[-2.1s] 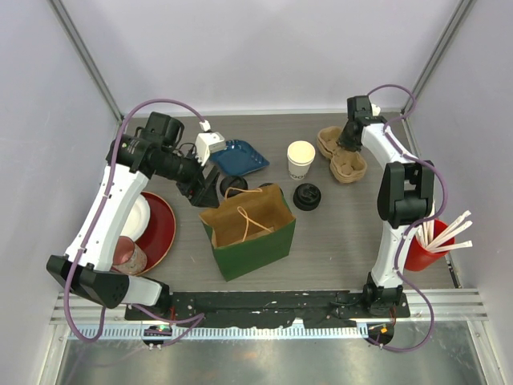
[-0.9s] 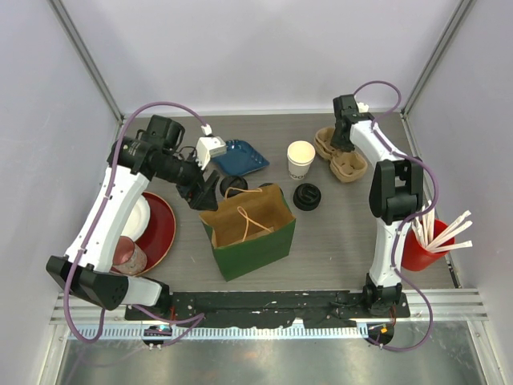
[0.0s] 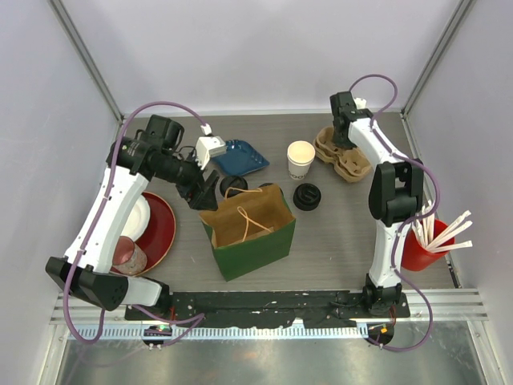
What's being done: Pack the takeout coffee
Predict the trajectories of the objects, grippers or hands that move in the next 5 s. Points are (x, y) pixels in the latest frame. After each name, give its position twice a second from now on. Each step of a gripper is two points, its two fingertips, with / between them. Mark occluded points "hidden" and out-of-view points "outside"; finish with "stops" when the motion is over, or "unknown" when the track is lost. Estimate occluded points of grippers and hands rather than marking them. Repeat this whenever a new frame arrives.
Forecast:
brown pulp cup carrier: (342, 154) (344, 152) (349, 127) (299, 153) (253, 181) (246, 202) (250, 213) (250, 224) hidden hidden hidden
robot's left gripper: (208, 191)/(218, 207) (206, 186)/(217, 202) (206, 177)/(219, 196) (216, 202)/(220, 209) (220, 210)/(220, 210) (219, 211)/(219, 211) (219, 211)/(219, 211) (219, 211)/(219, 211) (221, 206)/(221, 206) (219, 200)/(220, 200) (221, 198)/(221, 198)
robot's right gripper: (343, 148)/(346, 148) (347, 142)/(350, 142) (350, 122)/(354, 122) (288, 125)/(291, 123) (252, 175)/(255, 172) (249, 199)/(252, 196) (254, 212)/(257, 210) (254, 228)/(256, 225) (250, 232)/(252, 229) (249, 238)/(252, 236) (250, 243)/(252, 241)

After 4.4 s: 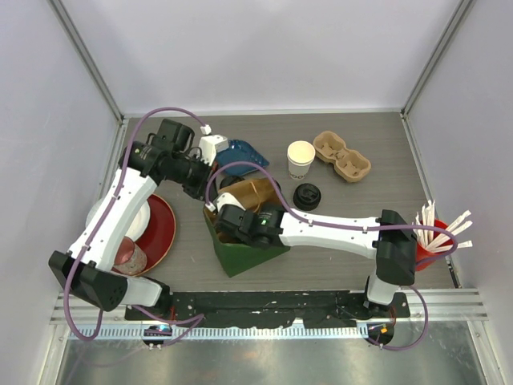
brown pulp cup carrier: hidden hidden hidden hidden hidden hidden hidden (248, 239) (248, 239) (240, 239) (226, 234)
green paper bag: (247, 227) (246, 227) (245, 226) (244, 226) (244, 227) (245, 229) (248, 229) (248, 232) (248, 233) (240, 231) (225, 225)
robot's left gripper: (219, 200)/(219, 200) (221, 198)/(221, 199) (220, 198)/(220, 198) (220, 198)/(220, 198) (219, 199)/(219, 199) (219, 202)/(219, 202) (220, 203)/(220, 203) (219, 208)/(220, 209) (219, 210)/(219, 210) (210, 212)/(210, 212) (192, 202)/(192, 202)
robot's right gripper: (249, 238)/(251, 235) (251, 243)/(253, 241) (248, 245)/(251, 242) (248, 246)/(250, 244) (243, 253)/(254, 241) (240, 253)/(257, 234) (240, 246)/(258, 228) (230, 226)/(251, 209) (226, 217)/(246, 197) (258, 146)/(280, 138) (263, 149)/(283, 143)

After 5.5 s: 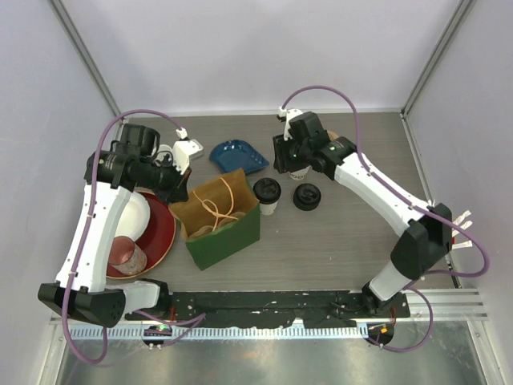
brown pulp cup carrier: (218, 229) (219, 229) (219, 229) (222, 231) (222, 231) (223, 231) (224, 232) (227, 233) (237, 232) stops
green paper bag: (217, 219) (217, 219) (218, 219) (220, 218) (220, 218) (221, 219) (222, 219) (226, 218) (234, 222) stops
white coffee cup with black lid: (267, 196) (267, 196) (267, 197) (265, 201) (266, 201) (268, 201) (270, 199) (283, 166) (280, 142) (254, 178) (248, 199)
robot's left gripper: (188, 198)/(188, 198) (189, 198)/(189, 198) (190, 199)/(190, 199) (191, 199)/(191, 199) (191, 200)/(191, 200) (192, 200)/(192, 200) (194, 201)/(194, 201) (198, 202)/(198, 202) (204, 203)/(204, 203) (205, 203)/(205, 203) (208, 204)/(208, 204)
robot's right gripper: (275, 166)/(286, 163) (275, 181)/(282, 179) (271, 183)/(278, 181) (271, 187)/(279, 184) (270, 188)/(277, 185) (272, 190)/(273, 189) (279, 188)/(279, 187) (297, 155)/(297, 155) (302, 133)/(302, 133) (268, 172)/(268, 172) (254, 186)/(254, 185)

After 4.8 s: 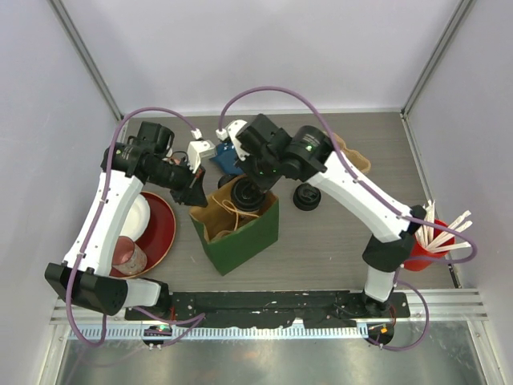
white coffee cup with black lid: (247, 197) (250, 204) (252, 213) (251, 216) (251, 219) (250, 219) (249, 219) stops
robot's right gripper: (257, 182)/(257, 182) (259, 194)/(260, 194) (259, 203)/(259, 203) (258, 212)/(258, 212) (257, 213)/(257, 213) (256, 212)/(257, 212) (253, 216)/(260, 206) (247, 209)/(260, 194) (243, 201)/(257, 186) (244, 191)/(259, 175) (252, 159)/(274, 141)

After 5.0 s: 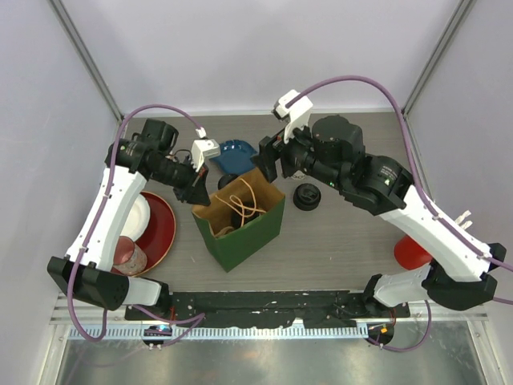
brown pulp cup carrier: (240, 229) (241, 229) (244, 230) (252, 230) (260, 231) (268, 231) stops
green paper bag: (239, 220) (240, 220) (243, 221) (252, 222) (262, 223) (271, 225) stops
white coffee cup with black lid: (245, 220) (245, 220) (248, 221) (256, 222) (265, 222) (274, 223) stops
white coffee cup with black lid: (231, 191) (231, 191) (231, 191) hidden hidden hidden hidden hidden (230, 195) (229, 196) (216, 215)
robot's left gripper: (210, 203)/(211, 203) (213, 205)/(213, 205) (215, 206)/(215, 206) (233, 205)/(233, 205) (244, 203)/(244, 203) stops
robot's right gripper: (253, 157)/(275, 140) (253, 134)/(274, 123) (232, 148)/(248, 139) (240, 154)/(256, 144) (241, 154)/(256, 144) (233, 175)/(244, 167) (232, 177)/(242, 170) (234, 182)/(241, 178) (236, 182)/(238, 180) (232, 183)/(238, 178) (235, 183)/(235, 183)

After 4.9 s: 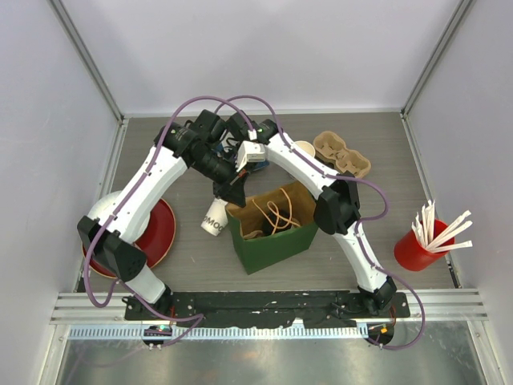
white coffee cup with black lid: (217, 214) (211, 216) (205, 219) (206, 220) (208, 222) (211, 225) (210, 225) (208, 225) (207, 225) (207, 225) (207, 217)
robot's left gripper: (246, 205)/(246, 205) (245, 205)/(245, 205) (231, 190)/(241, 212) (206, 178)/(225, 200) (185, 206)/(209, 219) (193, 211)/(218, 221) (198, 219)/(219, 227) (198, 223)/(218, 234) (191, 224)/(211, 239) (193, 230)/(208, 241) (196, 224)/(210, 234)
robot's right gripper: (234, 183)/(235, 183) (235, 184)/(236, 183) (238, 180)/(240, 178) (238, 172)/(245, 168) (249, 159)/(263, 151) (255, 166)/(270, 158) (255, 163)/(270, 155) stops

